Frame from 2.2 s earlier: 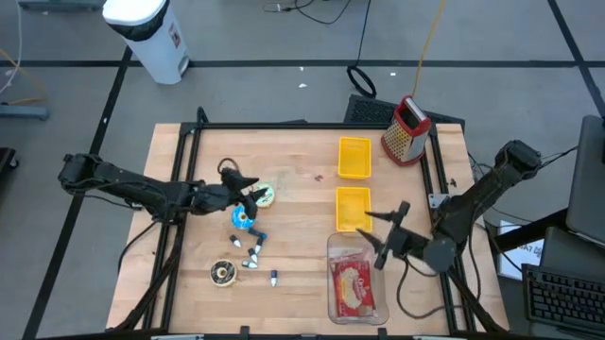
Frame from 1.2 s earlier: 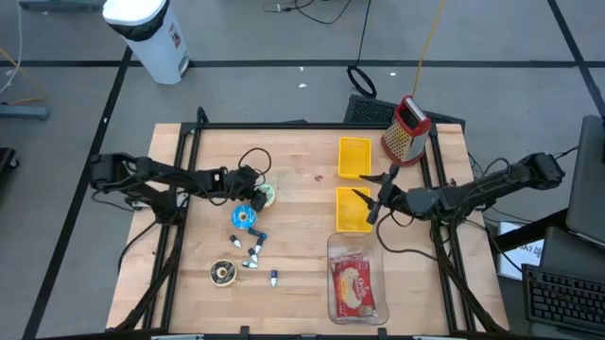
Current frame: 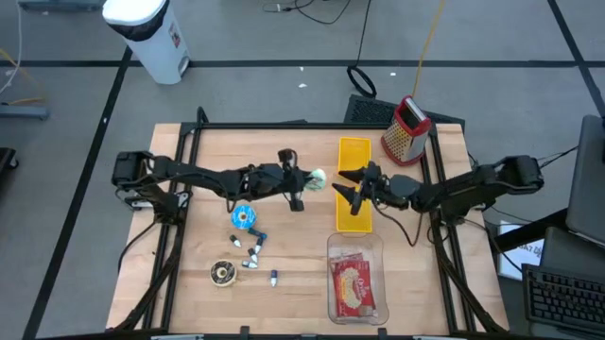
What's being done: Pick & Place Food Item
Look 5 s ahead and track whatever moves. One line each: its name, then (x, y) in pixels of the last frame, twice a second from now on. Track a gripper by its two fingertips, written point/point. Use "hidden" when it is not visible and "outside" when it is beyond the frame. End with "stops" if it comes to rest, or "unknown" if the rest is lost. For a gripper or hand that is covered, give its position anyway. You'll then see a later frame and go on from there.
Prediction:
green, white and orange spool: (316, 179) (322, 181) (321, 181) (326, 166) (345, 155) (359, 146) (360, 146) (360, 150) (355, 157) (353, 161) (353, 162)
robot's left gripper: (316, 173)/(316, 175) (322, 175)/(322, 176) (321, 172)/(322, 177) (312, 158)/(319, 177) stops
robot's right gripper: (333, 184)/(338, 173) (324, 188)/(328, 177) (325, 183)/(325, 181) (333, 167)/(333, 166) (357, 146)/(357, 146) (365, 146)/(365, 145) (364, 149)/(364, 149) (363, 152)/(364, 151) (357, 160)/(358, 160) (357, 163)/(357, 163) (355, 165)/(357, 162)

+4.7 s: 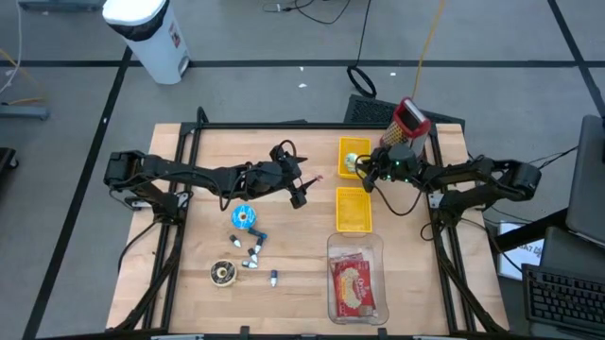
blue spool: (243, 216) (243, 216) (243, 216) (243, 216) (243, 216) (243, 216) (243, 216) (244, 216) (246, 218) (275, 186) (303, 159)
robot's left gripper: (307, 159)/(316, 178) (307, 159)/(316, 178) (307, 159)/(316, 178) (307, 159)/(316, 178) (307, 159)/(316, 179) (285, 171)/(294, 189) (238, 198)/(250, 212) (226, 206)/(239, 218) (239, 213)/(245, 218) (273, 180)/(274, 181) (303, 146)/(305, 149)
robot's right gripper: (356, 164)/(356, 163) (355, 165)/(359, 159) (356, 162)/(362, 153) (361, 152)/(368, 143) (355, 153)/(362, 144) (347, 164)/(352, 154) (347, 175)/(351, 164) (348, 179)/(352, 168) (348, 179)/(352, 168) (346, 177)/(351, 166) (334, 168)/(338, 157)

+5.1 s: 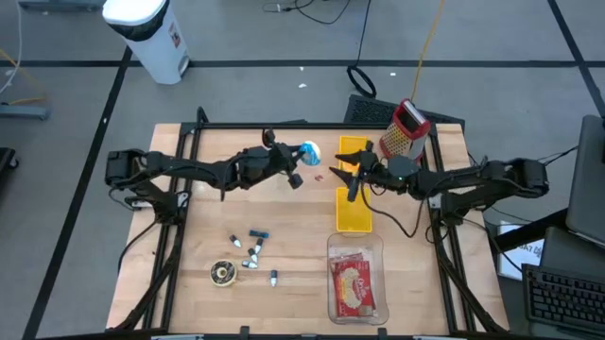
blue spool: (309, 153) (311, 156) (313, 158) (333, 146) (349, 142) (352, 147) (353, 147) (353, 144) stops
robot's right gripper: (330, 167)/(334, 157) (316, 163)/(321, 153) (316, 160)/(318, 155) (332, 148)/(332, 147) (353, 141)/(354, 140) (352, 147)/(353, 146) (352, 147)/(355, 144) (353, 146)/(359, 139) (354, 146)/(359, 139) (357, 144)/(362, 136) (359, 142)/(365, 134)

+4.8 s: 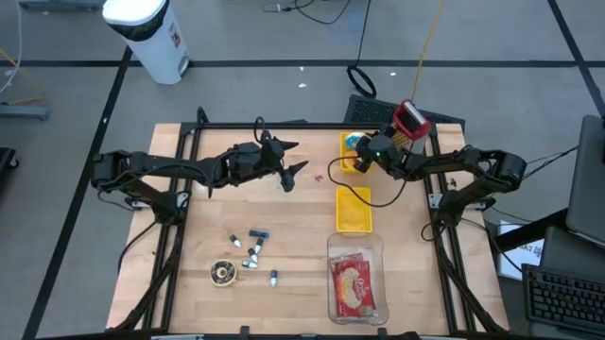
cream and black spool: (223, 273) (223, 273) (223, 273) (223, 273) (223, 273) (223, 269) (246, 239) (282, 187) (309, 153) (316, 155) (317, 157)
robot's left gripper: (299, 144)/(308, 161) (298, 145)/(307, 162) (249, 206)/(256, 221) (213, 253)/(221, 270) (210, 252)/(217, 269) (217, 257)/(220, 264) (238, 243)/(238, 244) (281, 153)/(284, 157) (311, 146)/(314, 149) (313, 148)/(316, 152) (315, 151)/(317, 155)
robot's right gripper: (359, 142)/(365, 134) (357, 141)/(364, 133) (350, 153)/(357, 145) (349, 168)/(354, 159) (349, 169)/(354, 160) (349, 169)/(354, 160) (349, 169)/(354, 160) (350, 170)/(355, 162) (338, 173)/(342, 164) (321, 173)/(329, 154) (318, 167)/(324, 154)

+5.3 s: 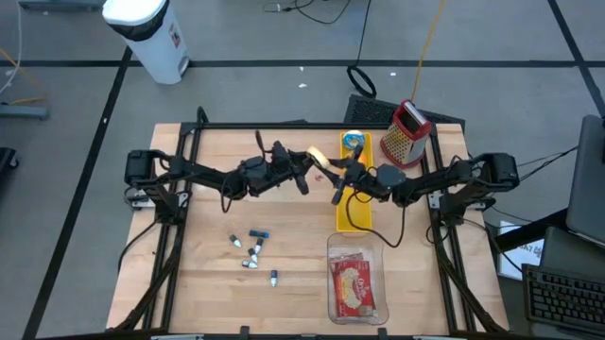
cream and black spool: (318, 158) (333, 148) (344, 147) (354, 148) (358, 149) (358, 151) (358, 152) (359, 153) (359, 150) stops
robot's left gripper: (315, 153)/(318, 157) (300, 137)/(312, 152) (296, 140)/(309, 158) stops
robot's right gripper: (319, 165)/(322, 159) (330, 156)/(330, 154) (360, 148)/(361, 147) (361, 150)/(361, 150) (358, 153)/(359, 152) (356, 154)/(360, 151) (357, 155)/(363, 149) (356, 154)/(363, 147) (356, 148)/(362, 139) (356, 139)/(363, 131) (355, 140)/(360, 132)

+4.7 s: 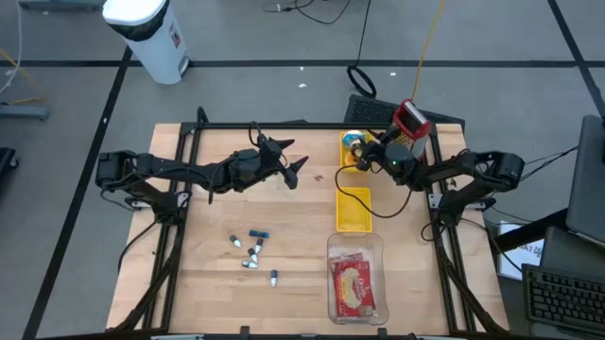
small black and silver fitting: (235, 241) (235, 241) (235, 241) (235, 241) hidden hidden hidden hidden hidden hidden (307, 184)
robot's left gripper: (295, 140)/(308, 156) (295, 140)/(308, 156) (295, 141)/(308, 156) (297, 157)/(306, 176) (265, 208)/(266, 228) (231, 228)/(229, 248) (233, 230)/(229, 248) (239, 236)/(237, 245) (252, 225)/(251, 228) (298, 183)/(298, 187) (310, 180)/(308, 184)
robot's right gripper: (360, 138)/(366, 130) (355, 139)/(360, 131) (358, 131)/(363, 123) (351, 141)/(357, 132) (355, 166)/(360, 156) (353, 176)/(358, 166) (353, 177)/(357, 167) (353, 177)/(357, 167) (353, 177)/(357, 167) (343, 178)/(348, 169) (316, 182)/(322, 169)

